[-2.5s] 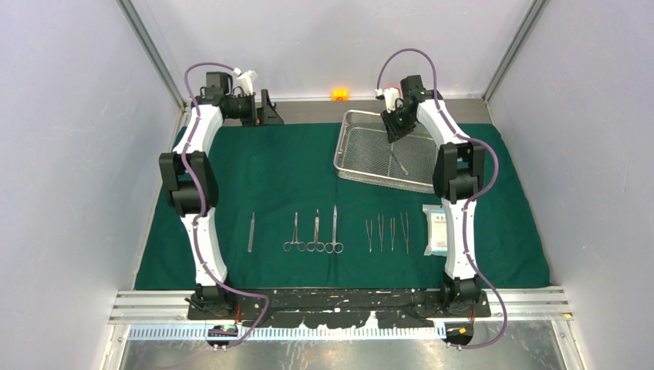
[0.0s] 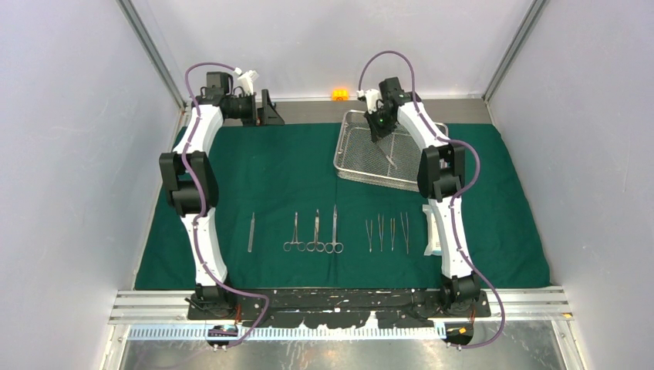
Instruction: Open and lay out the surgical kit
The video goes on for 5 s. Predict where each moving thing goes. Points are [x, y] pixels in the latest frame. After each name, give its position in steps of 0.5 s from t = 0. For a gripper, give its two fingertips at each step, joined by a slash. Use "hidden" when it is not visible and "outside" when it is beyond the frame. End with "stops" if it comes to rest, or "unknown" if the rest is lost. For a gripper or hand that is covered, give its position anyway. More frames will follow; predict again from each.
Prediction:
robot's left gripper: [269, 124]/[284, 122] [269, 124]/[284, 122] [269, 124]/[284, 122] [269, 124]/[284, 123] [270, 124]/[286, 123] [293, 116]/[308, 117] [305, 115]/[320, 117] [305, 118]/[319, 120] stops

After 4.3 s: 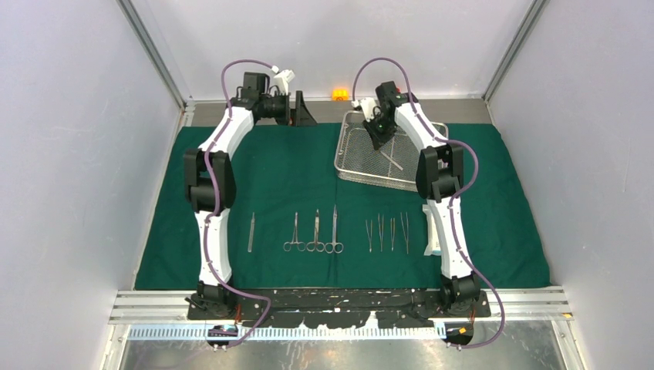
robot's left gripper: [301, 121]/[316, 123] [301, 123]/[315, 124] [317, 119]/[330, 121] [317, 123]/[330, 125] [311, 127]/[325, 128] [308, 124]/[321, 125] [305, 125]/[318, 125] [306, 124]/[320, 125] stops
robot's right gripper: [376, 149]/[377, 148] [377, 148]/[377, 148] [377, 135]/[377, 135] [375, 142]/[379, 138] [374, 150]/[378, 147] [376, 150]/[378, 148] [377, 148]/[377, 148] [378, 138]/[378, 138] [377, 146]/[384, 141] stops

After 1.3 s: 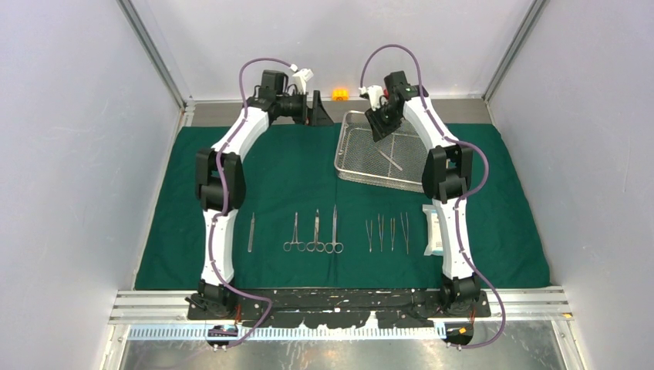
robot's left gripper: [319, 120]/[333, 123] [312, 128]/[326, 129] [310, 125]/[324, 126] [305, 124]/[319, 125] [305, 125]/[318, 125] [310, 119]/[323, 120] [310, 119]/[323, 120] [310, 120]/[323, 121] [306, 124]/[320, 125] stops

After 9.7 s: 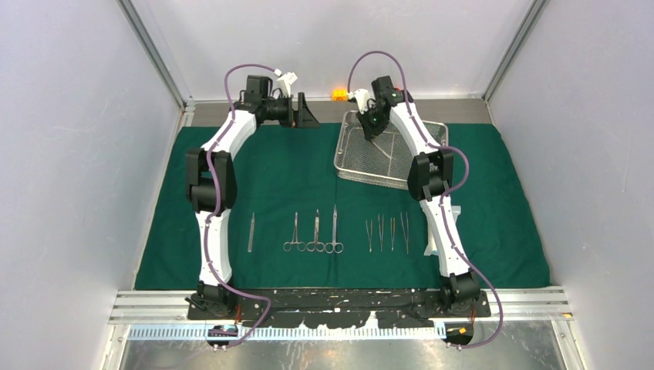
thin metal scalpel handle: [381, 149] [381, 150] [381, 150] [382, 153] [382, 156] [382, 154] [381, 150] [379, 145] [377, 141] [375, 138] [373, 136]
robot's left gripper: [307, 124]/[319, 124] [307, 124]/[319, 124] [310, 125]/[322, 125] [328, 110]/[339, 113] [356, 126]/[365, 126] [363, 130]/[372, 127] [361, 130]/[370, 128] stops
robot's right gripper: [368, 139]/[369, 138] [369, 139]/[369, 139] [372, 124]/[372, 124] [379, 154]/[385, 150] [380, 150]/[387, 146] [379, 155]/[385, 152] [379, 147]/[380, 147] [375, 142]/[376, 142] [370, 137]/[374, 135] [364, 133]/[370, 130] [363, 129]/[369, 126]

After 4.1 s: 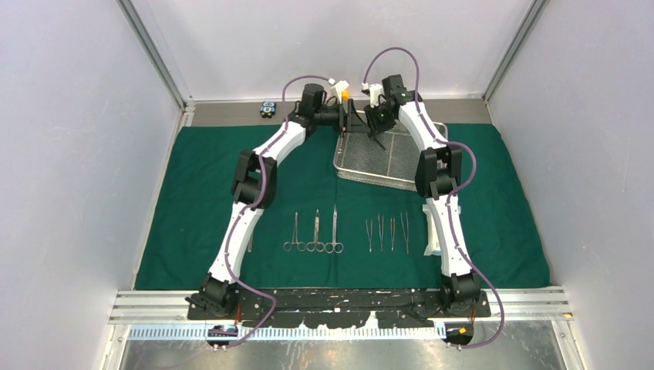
robot's left gripper: [361, 130]/[370, 130] [361, 127]/[369, 127] [358, 127]/[366, 127] [355, 126]/[363, 127] [337, 117]/[346, 119] [336, 121]/[345, 123] [332, 124]/[341, 125] stops
robot's right gripper: [369, 136]/[373, 134] [363, 132]/[369, 129] [364, 127]/[368, 125] [366, 127]/[366, 127] [363, 135]/[363, 135] [360, 135]/[366, 132] [359, 139]/[365, 136] [361, 136]/[365, 134] [362, 135]/[363, 135] [370, 133]/[370, 133] [374, 122]/[374, 122]

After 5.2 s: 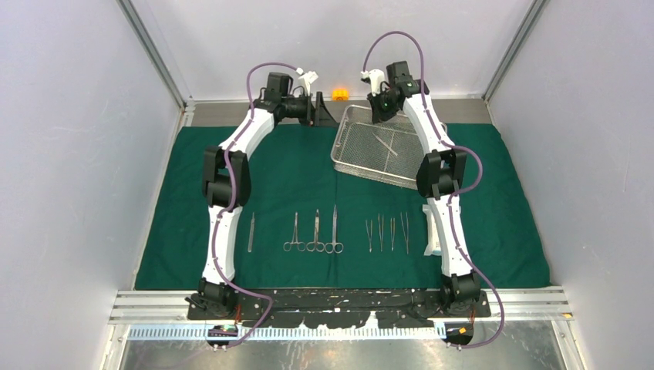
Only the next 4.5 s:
robot's right gripper: [374, 121]/[374, 121] [372, 129]/[378, 124] [371, 134]/[376, 130] [373, 133]/[374, 132] [373, 132]/[373, 132] [373, 118]/[373, 118] [377, 146]/[388, 138] [389, 151]/[392, 149] [388, 147]/[388, 147] [381, 140]/[390, 135]

